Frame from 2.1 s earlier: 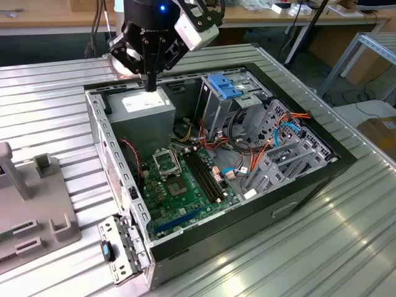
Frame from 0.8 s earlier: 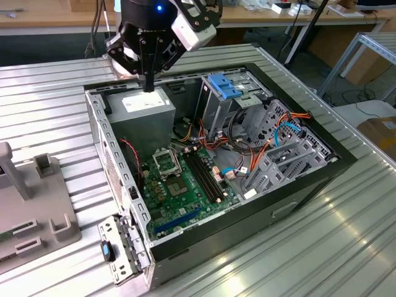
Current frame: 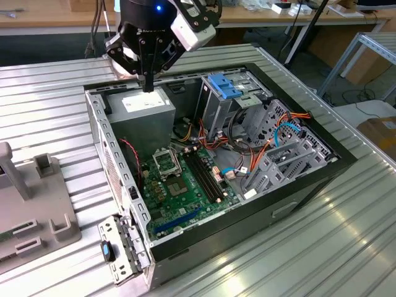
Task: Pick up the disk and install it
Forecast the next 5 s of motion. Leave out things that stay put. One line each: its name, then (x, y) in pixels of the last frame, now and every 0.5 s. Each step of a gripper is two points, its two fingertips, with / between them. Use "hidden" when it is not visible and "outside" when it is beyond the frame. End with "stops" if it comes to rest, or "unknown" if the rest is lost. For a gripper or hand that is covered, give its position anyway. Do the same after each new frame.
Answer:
black two-finger gripper: (145, 92)/(150, 91) (140, 92)/(145, 92) (135, 94)/(140, 93) (129, 95)/(134, 94) (122, 96)/(127, 95) (115, 97)/(120, 97) (109, 98)/(114, 98) (100, 100)/(105, 100) (91, 102)/(97, 101) (84, 103)/(90, 102) (74, 105)/(79, 104)

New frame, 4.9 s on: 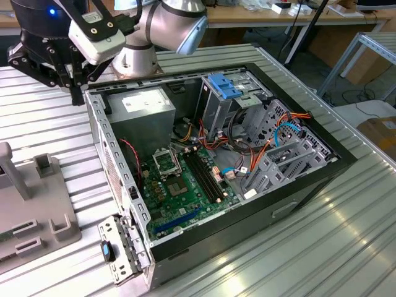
black two-finger gripper: (75, 105)/(81, 104) (67, 106)/(73, 106) (58, 108)/(64, 107) (49, 110)/(55, 109) (37, 112)/(43, 111) (25, 114)/(32, 113) (13, 116)/(20, 116) (3, 119)/(9, 117) (0, 120)/(1, 119) stops

